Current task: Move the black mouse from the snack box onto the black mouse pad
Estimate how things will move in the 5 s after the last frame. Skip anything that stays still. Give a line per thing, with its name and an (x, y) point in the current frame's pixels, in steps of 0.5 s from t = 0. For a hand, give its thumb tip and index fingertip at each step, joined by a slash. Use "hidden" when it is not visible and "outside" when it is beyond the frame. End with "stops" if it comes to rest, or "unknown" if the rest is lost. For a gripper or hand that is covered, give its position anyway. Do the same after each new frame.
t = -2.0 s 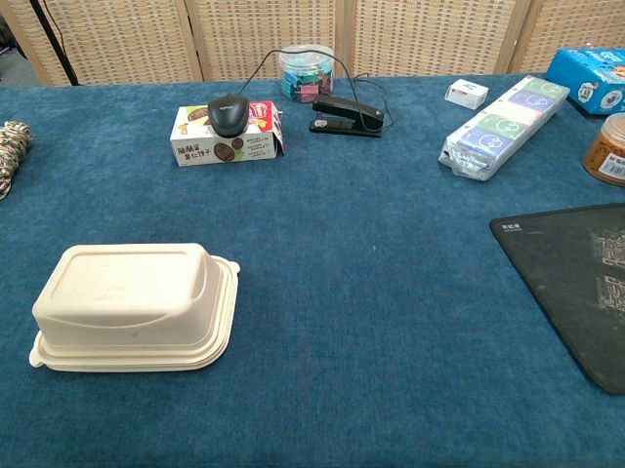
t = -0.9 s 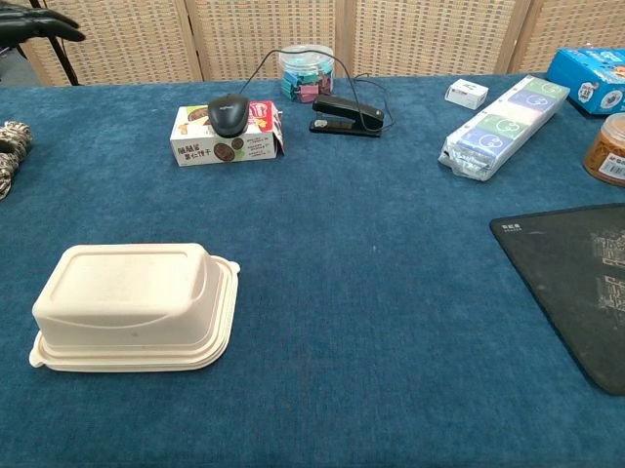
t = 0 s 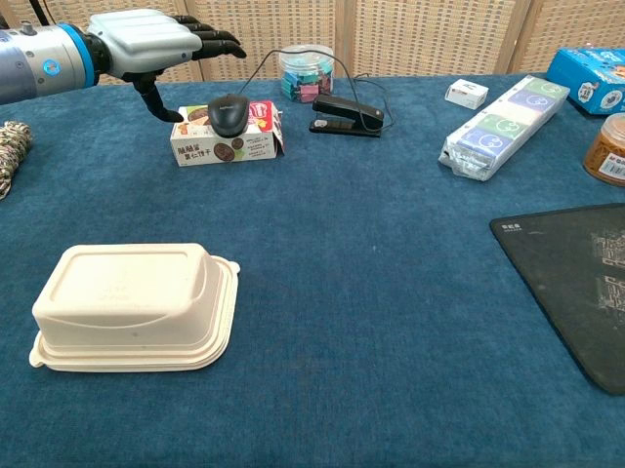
black wired mouse: (228, 115) (228, 115) (228, 115) (229, 106) (264, 108) (339, 157) (382, 200) (406, 234) (398, 252) stops
left robot hand: (182, 119)/(245, 56) (205, 128)/(260, 79) (212, 132)/(255, 101) (215, 126)/(254, 98) (246, 130)/(286, 102) (314, 181)/(364, 157) (356, 227)/(410, 205) (380, 255)/(444, 226) (377, 245)/(477, 177) (256, 164)/(339, 62) (44, 124)/(49, 0)

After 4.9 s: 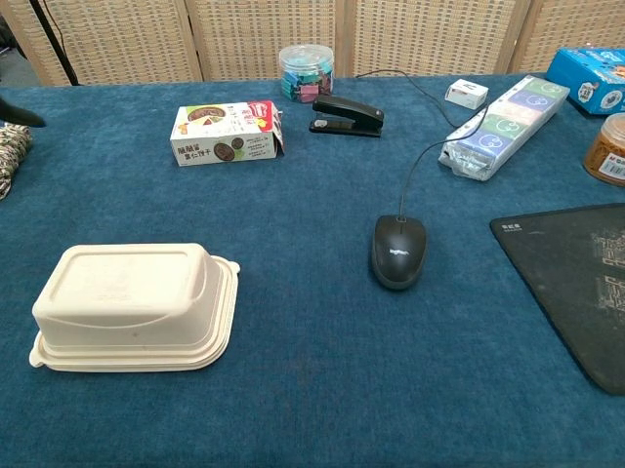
black wired mouse: (398, 252) (398, 252) (398, 252) (398, 252) (398, 252) (398, 252) (398, 252) (409, 253) (442, 247) (461, 244) (462, 245)
right robot hand: outside outside outside outside (401, 225)/(392, 110) (353, 247)/(344, 136) (336, 259)/(325, 151) (371, 257)/(357, 150) (426, 260)/(412, 153) (454, 262)/(442, 165) (444, 263)/(439, 195)

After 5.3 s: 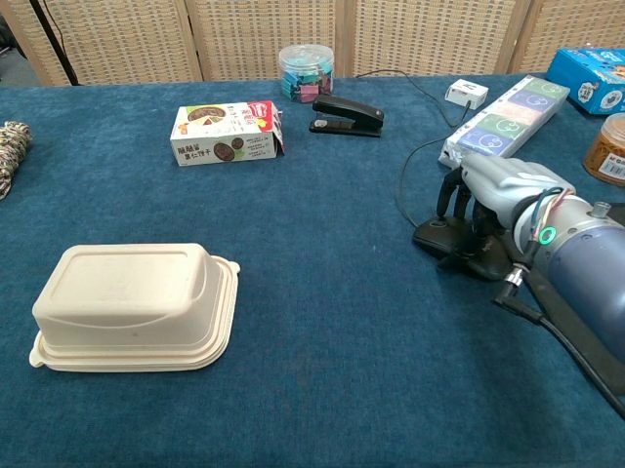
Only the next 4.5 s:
black wired mouse: (463, 248) (459, 225) (544, 178) (621, 159) hidden (623, 250) (623, 261) stops
right robot hand: (439, 265)/(440, 214) (433, 244)/(436, 200) (522, 195)/(535, 151) (603, 174)/(623, 131) outside outside outside (612, 285)/(623, 233) (615, 287)/(623, 230) outside

